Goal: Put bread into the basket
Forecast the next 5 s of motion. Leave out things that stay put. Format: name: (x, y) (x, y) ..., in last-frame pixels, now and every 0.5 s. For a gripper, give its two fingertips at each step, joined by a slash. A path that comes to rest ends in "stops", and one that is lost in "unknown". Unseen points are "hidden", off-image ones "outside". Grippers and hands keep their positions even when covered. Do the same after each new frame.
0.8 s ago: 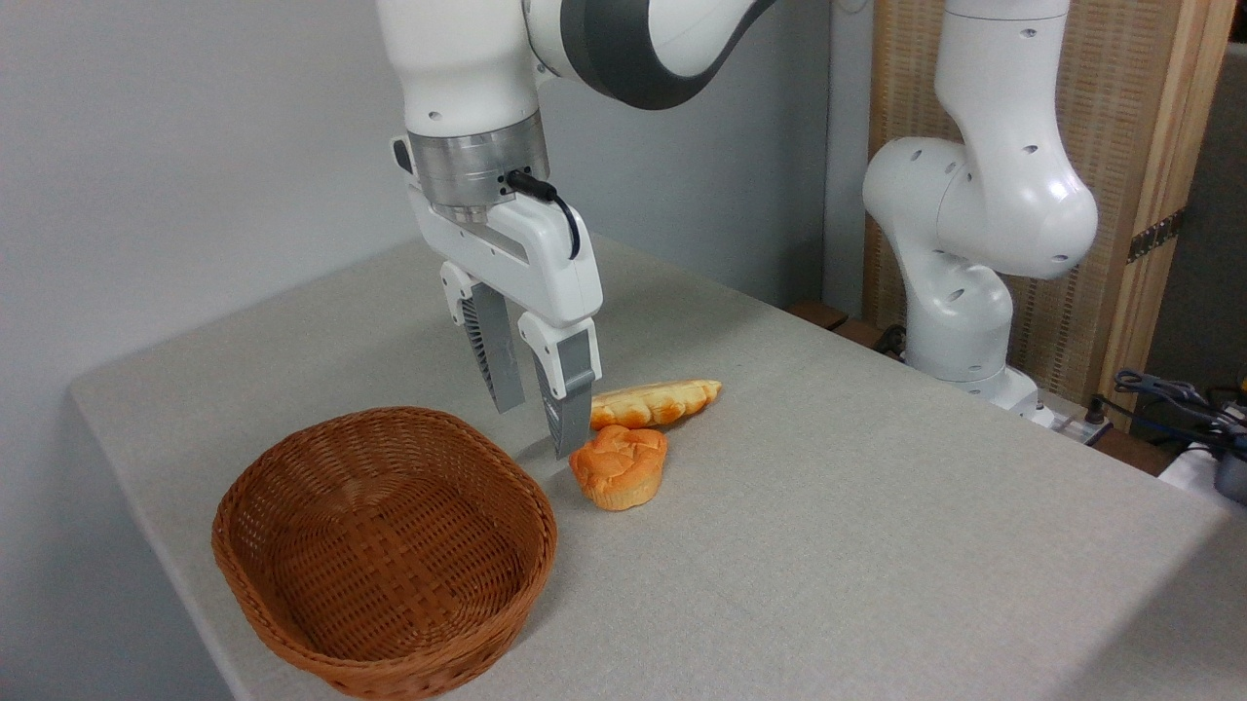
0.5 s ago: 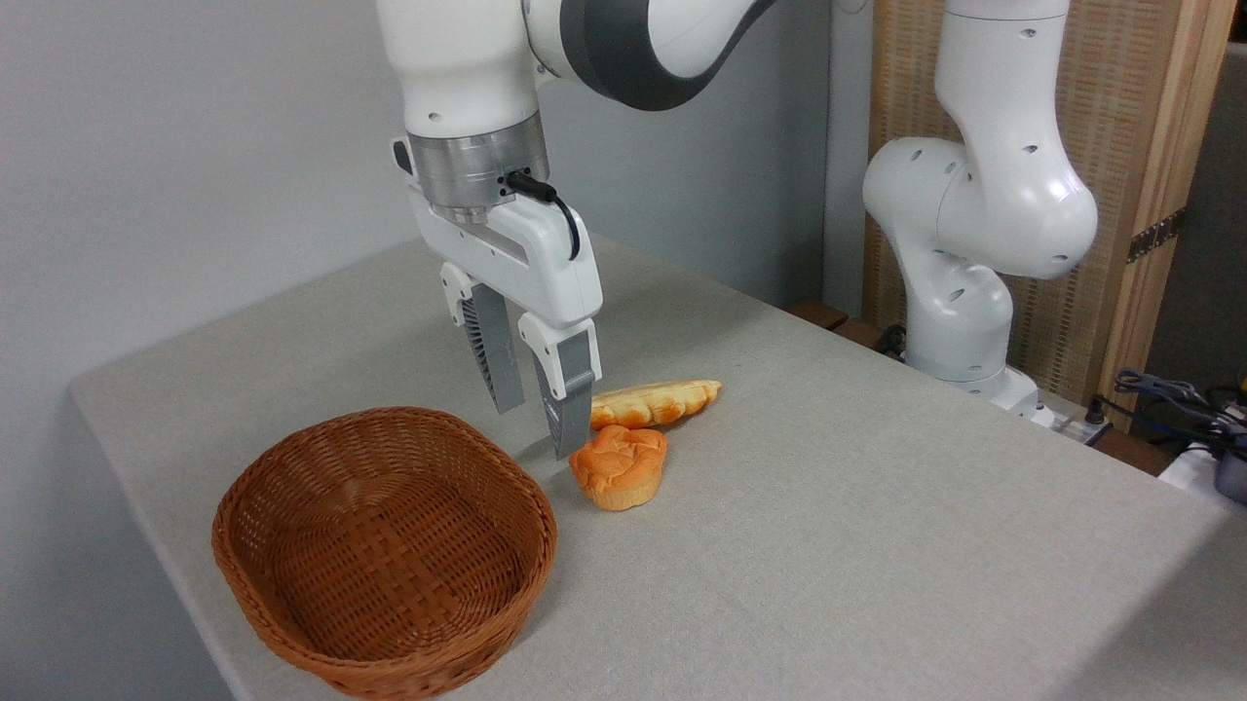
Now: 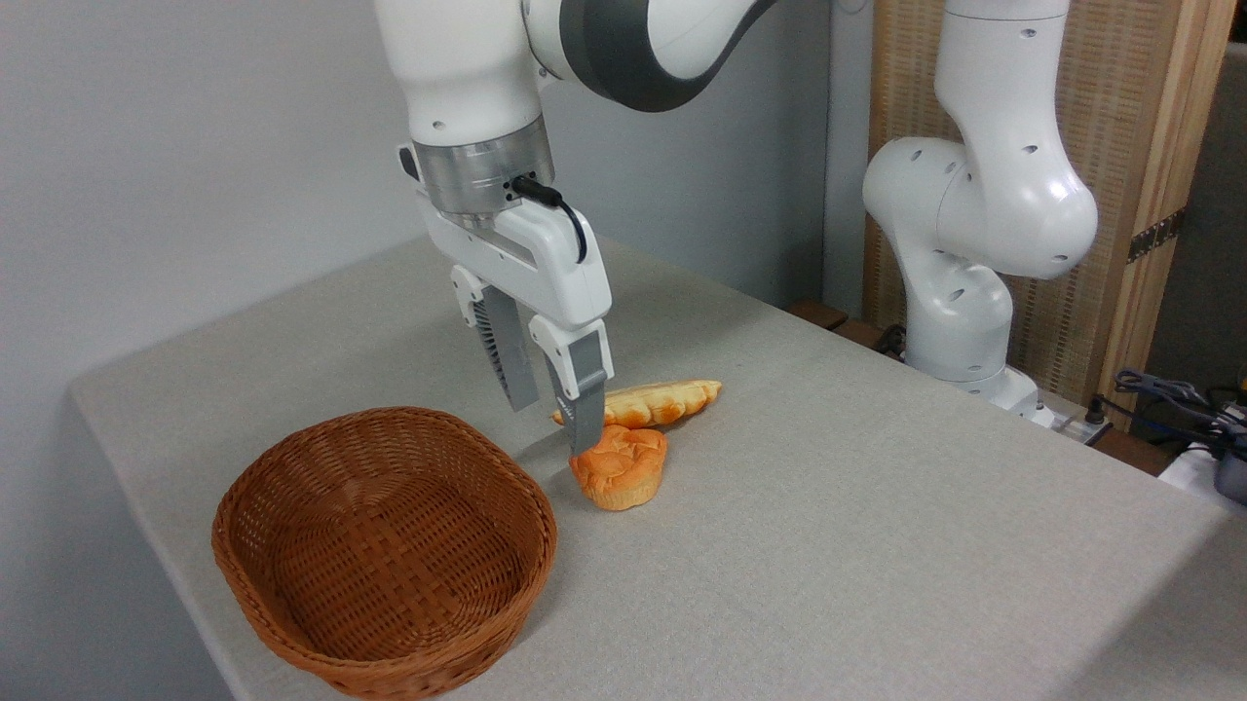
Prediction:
long braided bread: (637, 405) (637, 405) (637, 405) (637, 405) (636, 404) (634, 401) (595, 388) (531, 370) (469, 408) (407, 460) (415, 512)
robot gripper: (586, 450)/(524, 405) (635, 433)/(583, 393) (684, 416)/(641, 381) (680, 418)/(647, 383) (663, 422)/(635, 389) (658, 412)/(639, 392) (619, 397)/(606, 382) (559, 379)/(548, 364) (500, 418)/(486, 400) (440, 471)/(423, 450) (481, 474)/(442, 436)

